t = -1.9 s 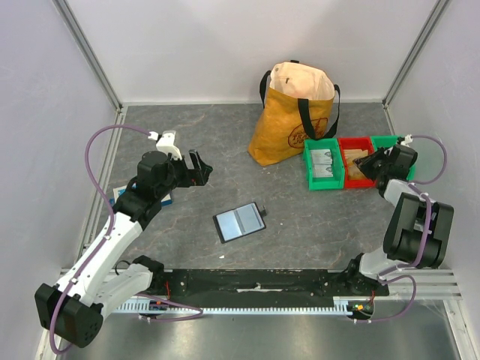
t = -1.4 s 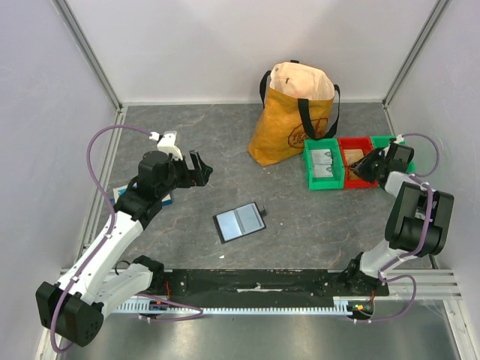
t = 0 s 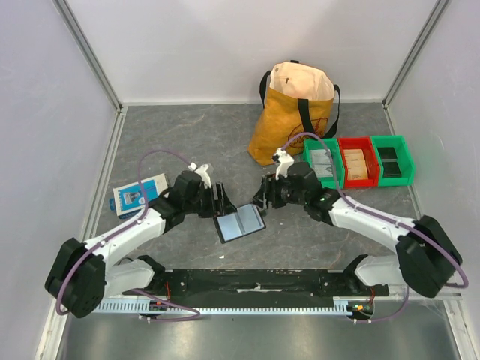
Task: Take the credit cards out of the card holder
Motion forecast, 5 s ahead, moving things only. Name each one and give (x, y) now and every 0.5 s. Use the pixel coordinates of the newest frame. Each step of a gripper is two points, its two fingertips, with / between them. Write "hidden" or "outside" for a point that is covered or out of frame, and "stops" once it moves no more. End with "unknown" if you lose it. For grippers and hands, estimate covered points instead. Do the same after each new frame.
robot's left gripper: (221, 210)/(235, 209) (223, 225)/(232, 224) (225, 227)/(229, 226) (225, 227)/(229, 226) (225, 227)/(229, 226) (225, 227)/(229, 226) (225, 227)/(229, 226) (225, 227)/(229, 226) (224, 228)/(227, 227) (210, 222)/(215, 220) (210, 225)/(215, 223)
robot's right gripper: (252, 200)/(263, 196) (242, 215)/(254, 212) (244, 216)/(256, 212) (249, 217)/(260, 213) (247, 216)/(258, 212) (249, 214)/(261, 210) (248, 217)/(259, 213) (249, 218)/(255, 215) (234, 224)/(239, 221) (227, 230)/(234, 226) (228, 227)/(240, 218)

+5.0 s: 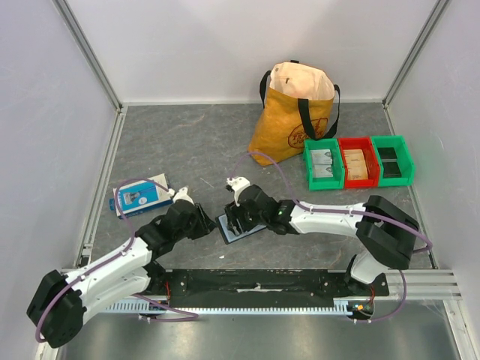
robot's left gripper: (210, 226)/(215, 224) (209, 224)/(214, 222) (216, 226)/(221, 224) (222, 225)/(228, 223) (223, 222)/(229, 219) (224, 221)/(229, 219) (226, 221)/(228, 220) (232, 221)/(234, 220) (236, 217)/(237, 216) (226, 218)/(229, 217) (226, 220)/(229, 219)
robot's right gripper: (229, 226)/(241, 218) (233, 230)/(244, 220) (238, 223)/(241, 221) (237, 221)/(240, 220) (237, 221)/(239, 220) (238, 221)/(239, 220) (238, 222)/(240, 220) (237, 223)/(246, 218) (236, 226)/(248, 216) (240, 232)/(248, 223) (243, 226)/(245, 224)

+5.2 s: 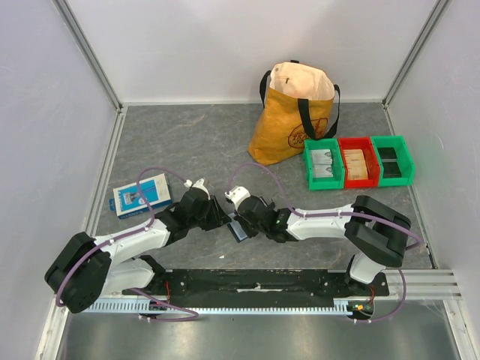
robot's left gripper: (226, 221)/(230, 219) (232, 220)/(236, 218) (237, 226)/(244, 222) (234, 226)/(240, 223) (237, 229)/(240, 227) (239, 227)/(239, 227) (253, 209)/(253, 209) (266, 221)/(272, 221) (238, 197)/(245, 195) (231, 214)/(232, 214) (233, 217)/(233, 217)
robot's right gripper: (244, 224)/(244, 224) (245, 221)/(245, 221) (244, 223)/(244, 223) (244, 223)/(244, 223) (244, 223)/(244, 223) (245, 224)/(246, 223) (259, 205)/(273, 199) (267, 204)/(282, 199) (252, 201)/(262, 197) (243, 210)/(244, 210) (246, 214)/(247, 214)

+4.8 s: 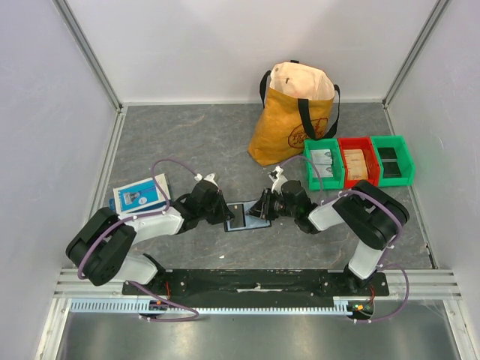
black credit card: (236, 216) (236, 216) (236, 216) (236, 216) (237, 217) (237, 218) (238, 218) (239, 217) (243, 217) (243, 216) (258, 209)
robot's right gripper: (247, 213)/(249, 213) (244, 215)/(245, 215) (243, 214)/(245, 214) (244, 215)/(244, 215) (244, 216)/(244, 216) (244, 217)/(244, 217) (245, 218)/(246, 218) (246, 217)/(246, 217) (249, 216)/(251, 216) (249, 215)/(249, 215) (263, 207)/(263, 207)

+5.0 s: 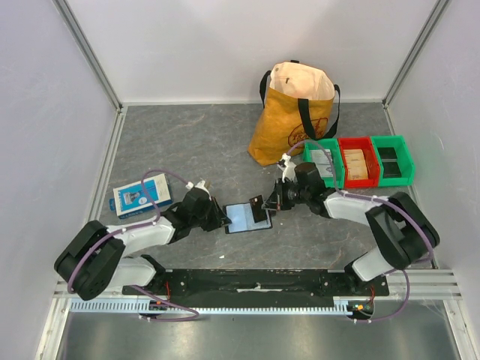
black credit card: (258, 209) (258, 208) (257, 208) (257, 209) (255, 208) (248, 194) (246, 175) (256, 169) (257, 168) (259, 170) (265, 166)
robot's left gripper: (228, 222)/(230, 221) (235, 183)/(250, 191) (248, 177)/(252, 198) (256, 192)/(256, 201) (255, 200)/(255, 200) (247, 186)/(247, 186) (239, 169)/(239, 169) (244, 164)/(244, 164) (245, 164)/(245, 164) (246, 166)/(246, 166) (246, 171)/(247, 169)
robot's right gripper: (263, 206)/(263, 206) (270, 191)/(270, 191) (265, 197)/(265, 197) (258, 203)/(258, 203) (258, 204)/(258, 204) (260, 196)/(273, 179) (263, 187)/(272, 181) (262, 183)/(266, 180) (262, 180)/(265, 178) (263, 177)/(265, 174) (267, 172)/(267, 172)

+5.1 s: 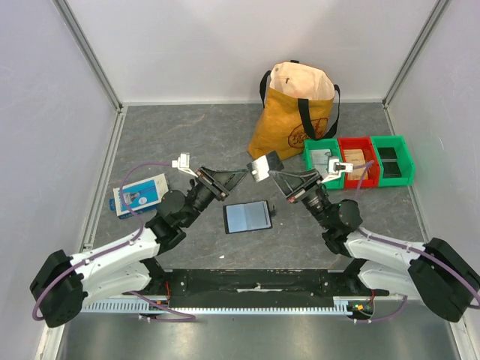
black credit card: (265, 166) (313, 149) (375, 151) (390, 150) (390, 152) hidden hidden (387, 154) stops
robot's left gripper: (244, 172)/(246, 170) (208, 167)/(221, 161) (191, 178)/(212, 182) (186, 183)/(208, 188) (185, 184)/(207, 189) (185, 184)/(207, 189) (184, 184)/(207, 189) (199, 195)/(219, 200) (215, 204)/(233, 205) (228, 207)/(241, 207) (231, 219)/(236, 219)
robot's right gripper: (269, 170)/(269, 170) (314, 154)/(314, 154) (382, 155)/(382, 155) (396, 150)/(396, 150) (389, 153)/(389, 153) (393, 159)/(399, 164) (372, 141)/(389, 148) (273, 187)/(288, 184) (252, 213)/(264, 209) (256, 216)/(266, 214) (255, 217)/(265, 214)

